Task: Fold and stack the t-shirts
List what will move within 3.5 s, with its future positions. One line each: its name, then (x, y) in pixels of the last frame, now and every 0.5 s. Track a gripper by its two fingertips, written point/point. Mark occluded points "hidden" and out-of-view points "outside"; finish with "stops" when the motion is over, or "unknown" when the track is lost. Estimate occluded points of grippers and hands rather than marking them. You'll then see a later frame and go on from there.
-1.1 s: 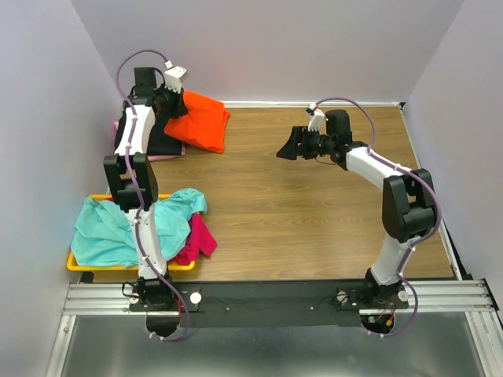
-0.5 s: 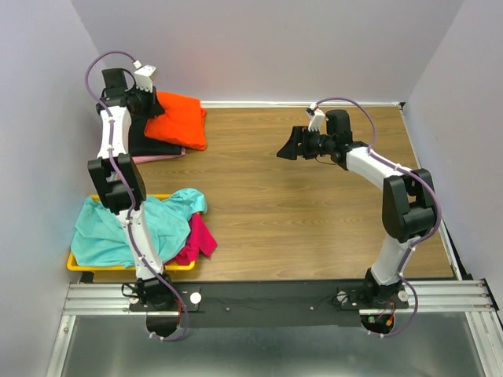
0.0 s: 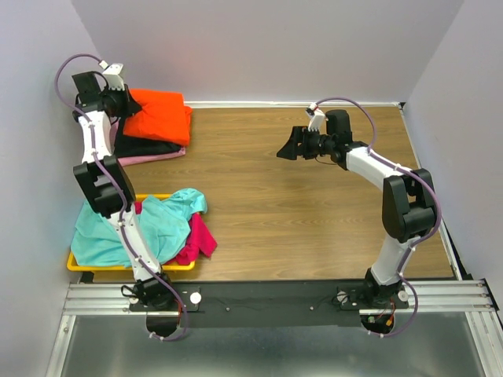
folded orange t-shirt: (158, 116) (151, 116) (150, 118) (151, 126) stops
robot's left gripper: (139, 107)/(139, 107) (128, 110)/(128, 110) (127, 112)/(127, 112) (115, 114)/(128, 112) (116, 99)/(139, 96) (174, 127)/(199, 126) (192, 144)/(215, 144) (189, 144)/(212, 145)
robot's right gripper: (278, 154)/(292, 153) (278, 155)/(291, 153) (277, 155)/(291, 153) (278, 154)/(291, 153) (279, 155)/(292, 153) (288, 150)/(306, 148) (310, 150)/(332, 151) (322, 150)/(345, 153)

